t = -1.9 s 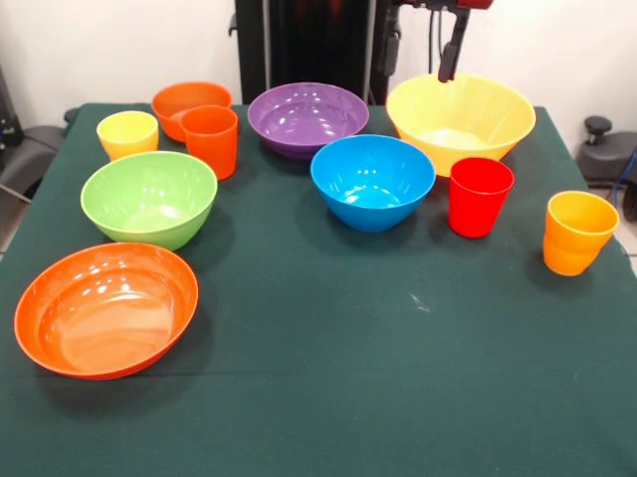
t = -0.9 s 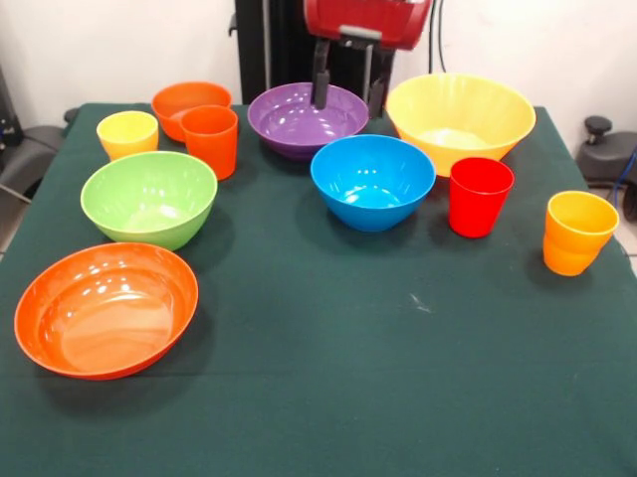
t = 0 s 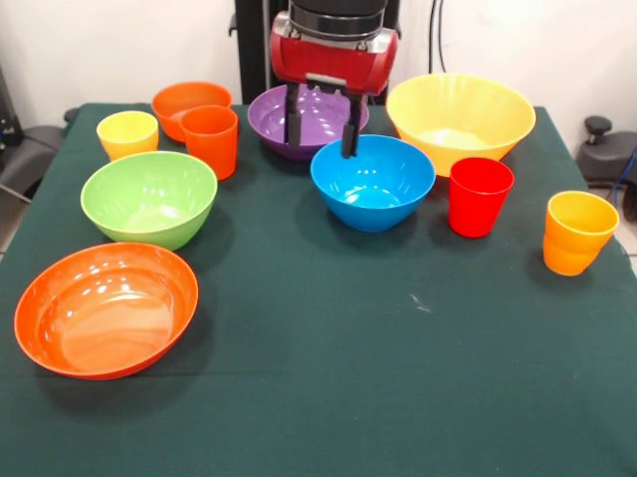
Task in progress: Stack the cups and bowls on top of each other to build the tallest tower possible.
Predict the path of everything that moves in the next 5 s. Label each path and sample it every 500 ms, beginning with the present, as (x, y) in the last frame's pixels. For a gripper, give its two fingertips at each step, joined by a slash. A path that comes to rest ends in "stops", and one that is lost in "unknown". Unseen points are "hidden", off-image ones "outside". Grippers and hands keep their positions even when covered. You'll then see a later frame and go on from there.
robot gripper: (294, 145)/(347, 156) (299, 151)/(353, 161) (317, 167)/(368, 176) (324, 178)/(375, 185) (333, 184)/(386, 190) (321, 191)/(377, 197) (254, 206)/(312, 216) (207, 233)/(263, 245) (215, 254)/(273, 267) (233, 265)/(290, 274) (214, 267)/(273, 278)

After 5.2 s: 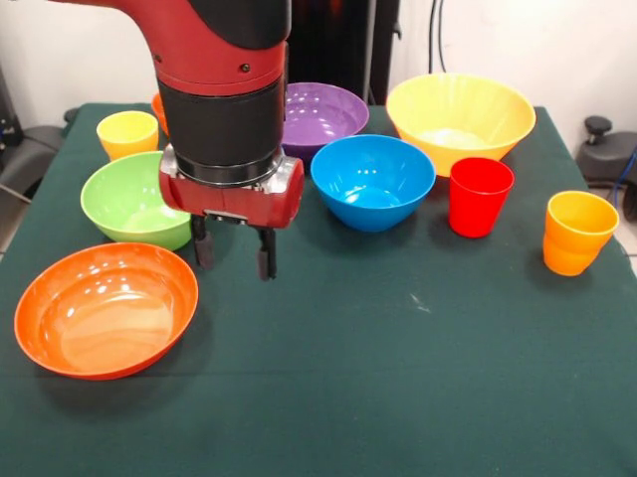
robot gripper: (206, 267)/(266, 279) (184, 271)/(245, 283) (161, 270)/(221, 283) (139, 280)/(197, 293) (160, 312)/(217, 323) (195, 327)/(252, 336) (188, 325)/(246, 335) (188, 319)/(246, 328) (185, 290)/(240, 297) (185, 272)/(239, 277) (193, 289)/(247, 293)

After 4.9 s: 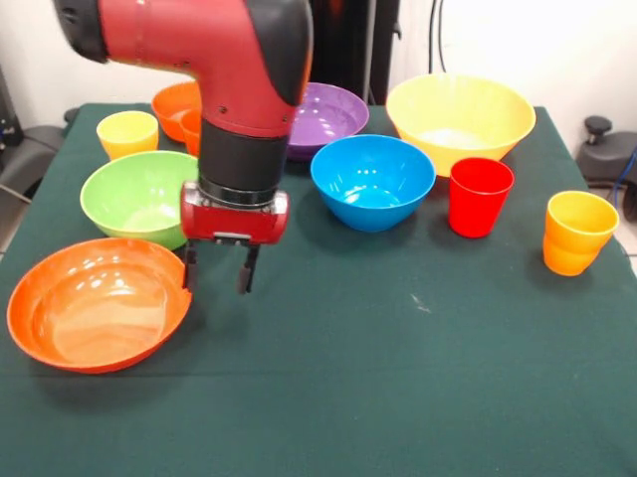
large shallow orange bowl: (99, 305) (122, 299) (134, 312) (120, 349) stops
robot gripper: (188, 289)/(243, 293) (212, 289)/(262, 291) (197, 279)/(243, 282) (173, 268)/(221, 271) (156, 260)/(207, 266) (169, 267)/(222, 273) (174, 260)/(228, 266) (172, 238)/(227, 246) (173, 230)/(230, 239) stops

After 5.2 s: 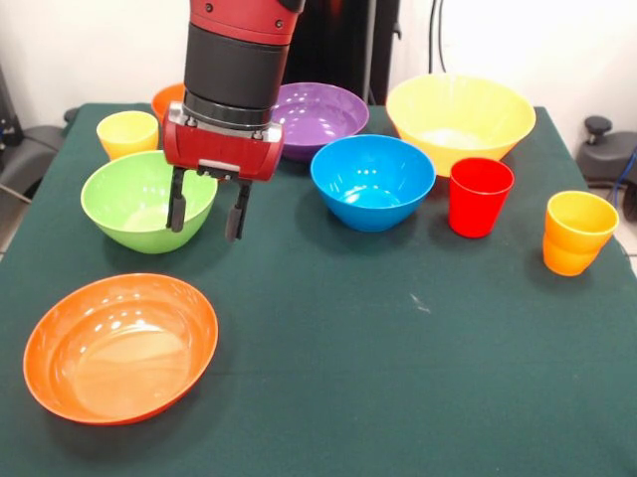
robot gripper: (175, 232)/(232, 241) (175, 232)/(232, 241) (176, 232)/(233, 241) (178, 231)/(235, 240) (189, 212)/(246, 222) (202, 172)/(257, 182) (203, 149)/(256, 158) (212, 143)/(264, 153) (215, 130)/(266, 140) (204, 128)/(255, 138) (204, 129)/(254, 138)

